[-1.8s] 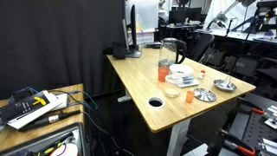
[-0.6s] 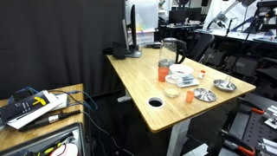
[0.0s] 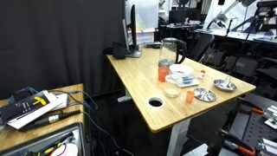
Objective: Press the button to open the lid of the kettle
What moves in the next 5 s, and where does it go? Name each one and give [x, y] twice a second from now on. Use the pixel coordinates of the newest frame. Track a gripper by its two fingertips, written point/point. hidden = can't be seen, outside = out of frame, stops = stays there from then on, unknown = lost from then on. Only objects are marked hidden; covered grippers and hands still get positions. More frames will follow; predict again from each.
black robot gripper: outside [188, 16]/[208, 18] [188, 21]/[198, 22] [187, 24]/[192, 25] [184, 30]/[186, 31] [180, 38]/[182, 38] [179, 39]/[181, 40] stops

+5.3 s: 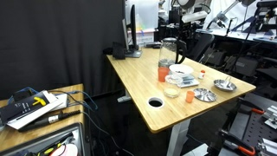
black robot gripper: [178, 40]/[180, 40] [178, 40]/[180, 40] [179, 38]/[181, 39] [179, 38]/[181, 38] [180, 39]/[181, 39] [180, 40]/[182, 41] stops

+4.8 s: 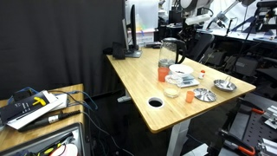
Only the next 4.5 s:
kettle lid: [170, 40] [170, 40] [170, 40] [170, 40] [170, 40] [172, 36] [174, 33] stops

